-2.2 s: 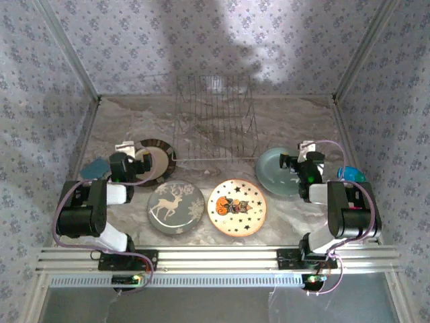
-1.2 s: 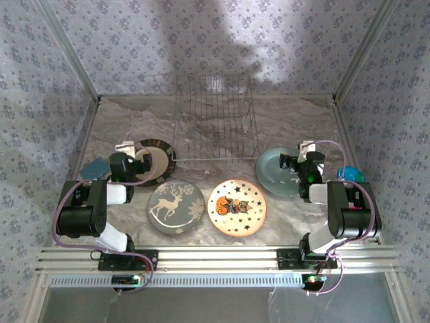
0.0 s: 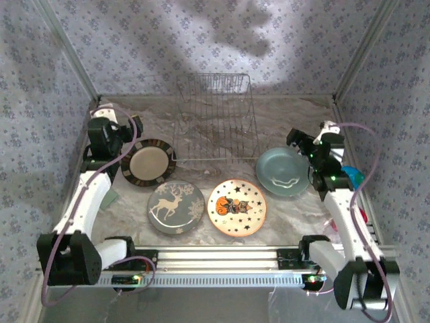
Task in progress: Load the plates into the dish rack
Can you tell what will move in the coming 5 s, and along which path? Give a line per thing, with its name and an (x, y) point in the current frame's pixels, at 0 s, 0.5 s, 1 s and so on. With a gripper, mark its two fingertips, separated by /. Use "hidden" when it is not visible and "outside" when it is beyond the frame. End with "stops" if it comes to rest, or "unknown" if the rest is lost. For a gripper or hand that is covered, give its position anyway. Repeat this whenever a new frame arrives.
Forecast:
plain green plate: (284, 172) (284, 172) (284, 172) (284, 172) (284, 172) (284, 171) (285, 167) (287, 162) (290, 157) (292, 155) (295, 148)
robot's left gripper: (110, 124)/(134, 118) (124, 129)/(148, 124) (128, 133)/(151, 129) (128, 133)/(152, 129) (129, 134)/(153, 129) (129, 134)/(153, 129) (130, 134)/(154, 129) (131, 134)/(155, 130) (134, 135)/(157, 130) stops
robot's right gripper: (295, 131)/(317, 140) (283, 166)/(293, 187) (286, 184)/(290, 204) (288, 180)/(291, 199) (287, 183)/(289, 198) (288, 185)/(289, 196) (290, 184)/(290, 187) (295, 176)/(295, 177) (301, 168)/(301, 168) (304, 163)/(304, 163) (305, 158)/(305, 158)

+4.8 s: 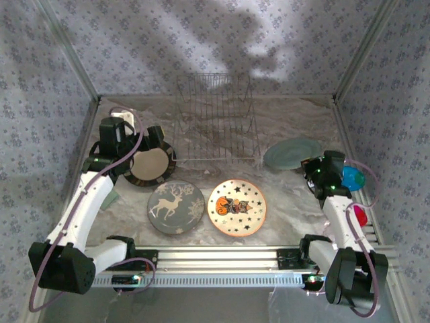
plain green plate: (293, 153) (298, 140) (301, 126) (289, 114) (273, 111) (259, 113) (245, 114) (243, 113) (243, 112) (242, 117) (239, 119)
robot's left gripper: (136, 135)/(159, 130) (143, 130)/(164, 123) (164, 137)/(180, 122) (195, 139)/(207, 122) (206, 135)/(214, 118) (212, 130)/(218, 114) (218, 130)/(220, 123) (219, 127)/(219, 125) (219, 123)/(219, 123) stops
robot's right gripper: (304, 162)/(304, 162) (310, 150)/(310, 150) (315, 133)/(315, 133) (303, 126)/(303, 126) (277, 122)/(277, 122) (263, 125)/(263, 125) (258, 126)/(258, 126) (258, 124)/(258, 124) (258, 124)/(258, 126) (254, 118)/(257, 132) (252, 118)/(255, 135)

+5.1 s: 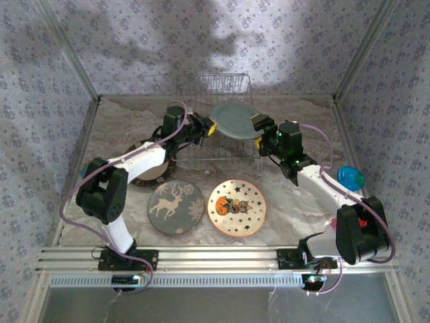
plain green plate: (239, 120) (235, 118) (234, 111) (234, 113) (238, 115) (239, 116) (239, 116) (241, 114) (242, 114) (249, 110) (252, 114)
robot's left gripper: (215, 124)/(215, 124) (214, 121)/(214, 121) (212, 113)/(212, 113) (210, 111)/(210, 111) (212, 113)/(212, 113) (213, 113)/(213, 113) (214, 112)/(214, 112) (215, 112)/(215, 112) (213, 116)/(216, 111) (203, 121)/(217, 110) (169, 104)/(192, 101)
robot's right gripper: (252, 119)/(255, 136) (254, 122)/(257, 142) (264, 122)/(266, 142) (273, 117)/(277, 134) (264, 124)/(269, 137) (261, 126)/(266, 138) (258, 122)/(260, 130) (258, 122)/(259, 124) (260, 120)/(261, 121) (267, 117)/(268, 118) (268, 120)/(270, 121)

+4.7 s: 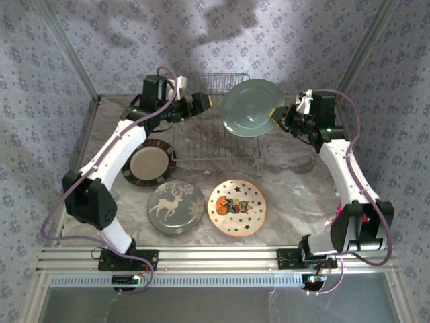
plain green plate: (253, 108) (252, 118) (251, 116) (246, 117) (239, 118) (239, 124) (237, 124) (235, 125) (233, 126) (233, 127) (233, 130)
robot's left gripper: (194, 112)/(210, 104) (153, 105)/(179, 105) (141, 118)/(168, 122) (142, 119)/(169, 122) (143, 120)/(169, 123) stops
robot's right gripper: (270, 115)/(271, 116) (267, 122)/(269, 122) (262, 117)/(264, 118) (253, 117)/(255, 118) (248, 116)/(250, 116) (248, 122)/(250, 122) (244, 123)/(246, 123) (243, 124)/(245, 124) (241, 124)/(243, 124) (239, 126)/(241, 125) (239, 130)/(242, 131)

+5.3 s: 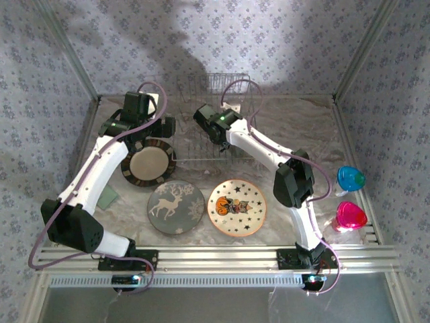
robot's left gripper: (144, 122)/(170, 124) (145, 123)/(170, 124) (144, 123)/(170, 124) (144, 123)/(170, 124) (144, 128)/(170, 127) (154, 174)/(178, 172) (170, 192)/(194, 189) (188, 196)/(210, 192) (203, 200)/(225, 197) (212, 204)/(233, 202) (212, 209)/(234, 206)
robot's right gripper: (235, 131)/(243, 132) (231, 132)/(248, 133) (229, 131)/(250, 133) (228, 134)/(254, 139) (248, 155)/(272, 161) (251, 189)/(270, 197) (253, 195)/(270, 204) (257, 198)/(273, 209) (255, 196)/(269, 206) (250, 201)/(265, 208) (249, 200)/(263, 208)

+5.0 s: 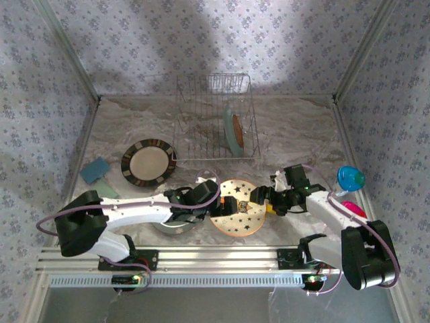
Halloween plate with stars: (236, 208) (238, 208) (239, 208) (238, 206) (236, 205) (240, 205) (240, 198) (238, 188) (232, 170) (225, 148) (217, 129)
robot's left gripper: (213, 209)/(234, 206) (211, 209)/(232, 204) (213, 207)/(234, 202) (213, 208)/(234, 202) (212, 207)/(233, 203) (205, 208)/(227, 204) (193, 194)/(214, 188) (185, 184)/(206, 178) (177, 164)/(196, 156) (168, 142)/(186, 132) (158, 127)/(176, 117)
robot's right gripper: (249, 200)/(263, 208) (249, 199)/(262, 207) (250, 200)/(258, 205) (252, 200)/(257, 203) (253, 199)/(254, 200) (257, 199)/(258, 200) (261, 194)/(262, 195) (258, 184)/(259, 184) (251, 161)/(252, 161) (241, 138)/(243, 138) (221, 116)/(224, 116)

